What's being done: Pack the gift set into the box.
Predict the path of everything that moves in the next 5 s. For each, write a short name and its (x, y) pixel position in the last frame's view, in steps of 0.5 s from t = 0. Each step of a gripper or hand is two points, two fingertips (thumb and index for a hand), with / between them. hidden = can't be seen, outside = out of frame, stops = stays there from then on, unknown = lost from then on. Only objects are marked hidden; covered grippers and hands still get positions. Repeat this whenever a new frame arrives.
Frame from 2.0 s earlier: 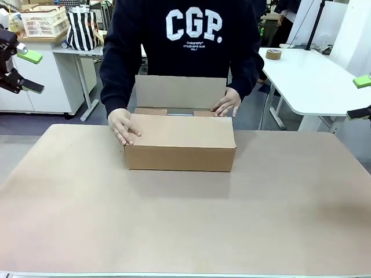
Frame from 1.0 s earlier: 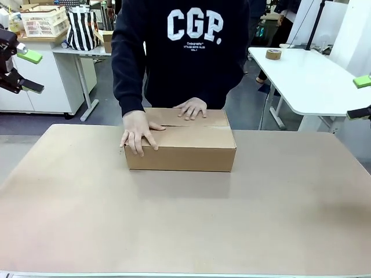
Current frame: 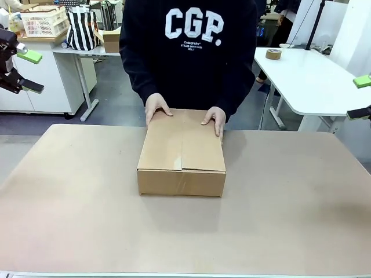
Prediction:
robot's left gripper: (39, 62)/(41, 89) (39, 62)/(41, 89) (39, 62)/(41, 89) (39, 62)/(41, 89) (39, 62)/(41, 89) (71, 72)/(72, 80) (111, 82)/(115, 67) (113, 85)/(119, 71) (134, 113)/(145, 95) (148, 142)/(157, 124) (154, 152)/(158, 136)
robot's right gripper: (349, 116)/(355, 84) (349, 116)/(355, 84) (349, 116)/(355, 84) (349, 116)/(355, 84) (349, 116)/(355, 84) (318, 97)/(320, 79) (263, 72)/(263, 84) (253, 71)/(254, 89) (217, 82)/(222, 104) (208, 115)/(213, 133) (204, 122)/(208, 140)

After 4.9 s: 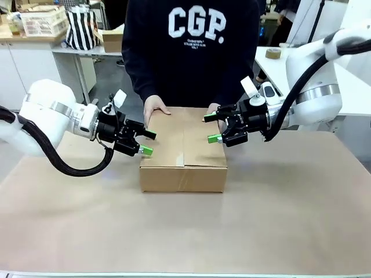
hand on the right: (203, 120)/(221, 132) (203, 121)/(221, 132) (203, 121)/(221, 132) (203, 121)/(221, 132) (203, 122)/(221, 133) (203, 121)/(221, 132) (205, 120)/(222, 130) (216, 114)/(225, 122) (226, 107)/(228, 113) outside (270, 50)/(277, 49)
robot's left gripper: (153, 153)/(157, 137) (158, 148)/(162, 132) (164, 149)/(169, 132) (166, 154)/(170, 138) stops
robot's right gripper: (204, 121)/(207, 140) (200, 127)/(203, 143) (198, 132)/(200, 148) stops

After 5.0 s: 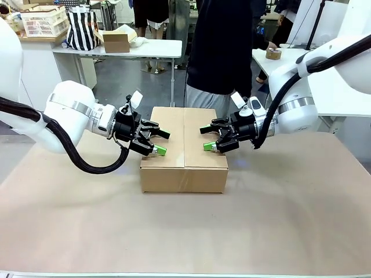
roll of brown packing tape: (274, 54) (281, 50) (254, 44) (202, 53) (202, 71) (193, 76) (190, 83) (189, 84) (187, 90) (185, 97) (185, 104)
hand on the left: outside (230, 115)/(225, 122) (227, 91)/(224, 97) (193, 42)/(197, 55) (197, 52)/(195, 63) (195, 60)/(196, 65) (189, 64)/(190, 65) (187, 68)/(189, 69) (187, 82)/(191, 85) (188, 97)/(193, 100) (187, 145)/(194, 148)
hand on the right: (270, 50)/(277, 49) (278, 45)/(289, 45) (255, 32)/(261, 42) (213, 46)/(206, 63) (208, 60)/(205, 67) (197, 63)/(195, 69) (190, 62)/(193, 72) (189, 64)/(191, 73) (185, 72)/(192, 84) (182, 79)/(192, 95) (182, 89)/(193, 103)

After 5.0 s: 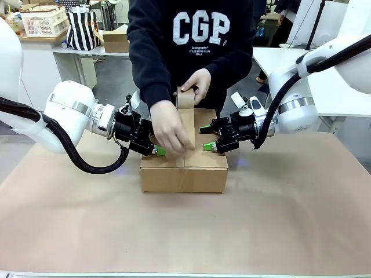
roll of brown packing tape: (185, 104) (185, 113) (186, 117) (186, 118) (186, 117) (185, 116) (185, 110) (184, 101) (184, 97) (183, 103) (182, 113)
hand on the left: (187, 145)/(194, 148) (185, 173)/(189, 178) (186, 185)/(189, 190) (187, 185)/(184, 191) (193, 163)/(188, 174) (203, 125)/(200, 148) (197, 114)/(192, 137) (194, 117)/(191, 137) (193, 117)/(190, 134) (192, 114)/(190, 129) (191, 119)/(190, 130)
hand on the right: (182, 89)/(193, 103) (181, 102)/(192, 113) (181, 108)/(192, 118) (182, 108)/(193, 118) (183, 105)/(193, 116) (185, 99)/(193, 113) (185, 93)/(192, 106) (179, 84)/(191, 98) (178, 80)/(190, 94) (178, 87)/(190, 99) (177, 99)/(188, 108)

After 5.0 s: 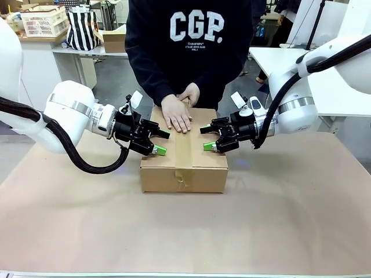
hand on the left: (191, 119)/(190, 130) (191, 108)/(189, 120) (188, 109)/(189, 118) (185, 110)/(188, 117) (184, 109)/(188, 115) (184, 101)/(183, 109) outside outside outside outside (149, 124)/(145, 130)
hand on the right: (177, 99)/(188, 108) (183, 106)/(189, 114) outside outside outside outside outside outside outside outside (229, 127)/(234, 133)
robot's left gripper: (166, 153)/(170, 137) (166, 153)/(170, 137) (166, 153)/(170, 137) (166, 153)/(170, 137) (166, 153)/(170, 137) (166, 153)/(170, 137) (166, 153)/(170, 137) (166, 153)/(170, 137) (166, 153)/(171, 137) (152, 121)/(161, 113) (103, 119)/(121, 122)
robot's right gripper: (199, 133)/(203, 147) (199, 133)/(203, 147) (199, 133)/(203, 147) (199, 133)/(203, 147) (199, 133)/(203, 147) (199, 133)/(203, 147) (199, 133)/(203, 147) (199, 133)/(203, 147) (199, 133)/(203, 147) (220, 117)/(221, 123) (259, 110)/(269, 98)

